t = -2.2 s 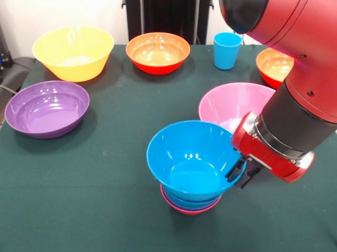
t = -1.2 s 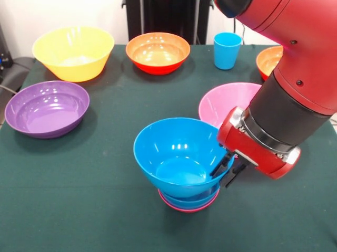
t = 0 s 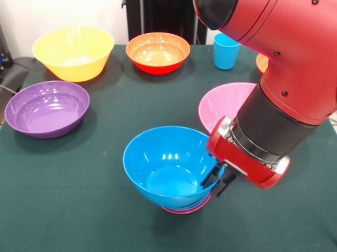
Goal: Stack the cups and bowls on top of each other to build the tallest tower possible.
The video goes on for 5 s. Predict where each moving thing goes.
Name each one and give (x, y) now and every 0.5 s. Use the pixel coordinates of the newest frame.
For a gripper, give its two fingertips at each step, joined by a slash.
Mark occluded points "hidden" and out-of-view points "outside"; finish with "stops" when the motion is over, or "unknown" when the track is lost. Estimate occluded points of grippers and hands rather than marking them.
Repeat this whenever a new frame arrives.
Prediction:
large blue bowl: (173, 167) (182, 181) (194, 182) (214, 172) (223, 167) (211, 165) (186, 159) (172, 146) (165, 145) (156, 169) (161, 184)
small blue bowl: (182, 184) hidden hidden (205, 178) (204, 178) (198, 177) (186, 176) (181, 174) (185, 180) (173, 182) hidden
small pink bowl: (183, 190) hidden hidden (200, 181) (199, 181) (194, 181) (186, 182) (182, 183) (184, 187) (175, 187) hidden
gripper: (211, 192)/(211, 192) (223, 201)/(223, 201) (240, 201)/(240, 201) (254, 194)/(254, 194) (270, 188)/(270, 188) (256, 189)/(256, 189) (227, 184)/(227, 184) (207, 170)/(207, 170) (201, 168)/(201, 168) (196, 190)/(196, 190) (206, 203)/(206, 203)

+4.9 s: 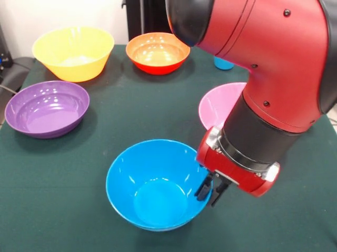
large blue bowl: (159, 185) (168, 182) (182, 173) (188, 163) (175, 154) (157, 147) (157, 149) (168, 159) (181, 161) (187, 149) (184, 148)
small blue bowl: hidden hidden hidden (185, 180) (179, 173) (179, 174) (178, 174) (174, 176) (179, 176) (181, 169) (180, 170)
small pink bowl: hidden hidden hidden (184, 185) (179, 180) (179, 181) (178, 181) (175, 182) (179, 182) (180, 177) (179, 178)
gripper: (204, 202)/(204, 202) (214, 198)/(214, 198) (227, 194)/(227, 194) (231, 187)/(231, 187) (215, 178)/(215, 178) (192, 171)/(192, 171) (190, 172)/(190, 172) (207, 185)/(207, 185) (218, 185)/(218, 185) (225, 173)/(225, 173) (224, 170)/(224, 170)

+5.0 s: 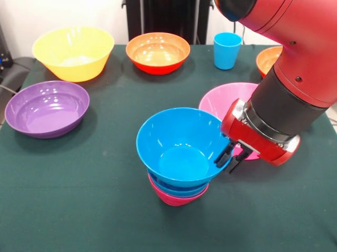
large blue bowl: (184, 148) (183, 147) (181, 148) (171, 152) (168, 155) (168, 155) (168, 156) (170, 157) (171, 161) stops
small blue bowl: (180, 170) (179, 170) (176, 171) (173, 175) (173, 176) (173, 176) (173, 176) (174, 177) stops
small pink bowl: (179, 178) (178, 178) (177, 180) (175, 183) (175, 184) stops
gripper: (224, 170)/(224, 170) (223, 169)/(223, 169) (220, 170)/(220, 170) (209, 175)/(209, 175) (206, 178)/(206, 178) (206, 179)/(206, 179) (220, 189)/(199, 175) (226, 191)/(204, 177) (235, 190)/(211, 176) (247, 168)/(221, 151) (251, 138)/(223, 119)

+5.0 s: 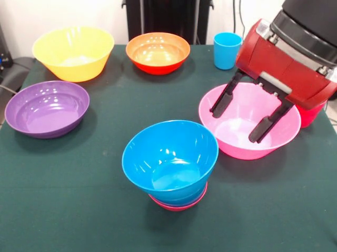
gripper: (251, 138)/(223, 119) (236, 144)/(208, 125) (221, 164)/(196, 146) (214, 178)/(192, 162) (210, 182)/(189, 167) (215, 189)/(195, 173) (226, 196)/(205, 179) (221, 195)/(200, 178) (203, 196)/(181, 179) (191, 198)/(170, 180) (191, 202)/(170, 184)

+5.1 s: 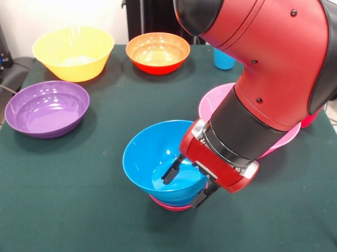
gripper: (191, 203)/(170, 186) (191, 208)/(171, 191) (199, 213)/(179, 197) (204, 214)/(183, 198) (225, 200)/(204, 184) (239, 186)/(213, 167) (244, 167)/(213, 146) (275, 133)/(242, 113) (313, 83)/(282, 67) (290, 36)/(264, 23) (243, 12)/(224, 1)

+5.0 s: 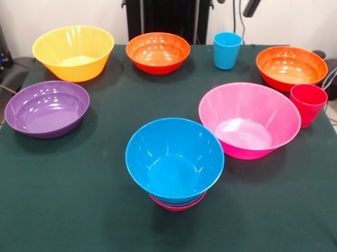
gripper: (245, 13)/(225, 2) (260, 14)/(241, 4) (301, 16)/(280, 7) (318, 27)/(299, 19) (304, 44)/(286, 36) (297, 52)/(281, 44) (297, 56)/(282, 48) (298, 56)/(283, 48) (308, 56)/(293, 48) (326, 59)/(310, 50) (336, 70)/(320, 62)

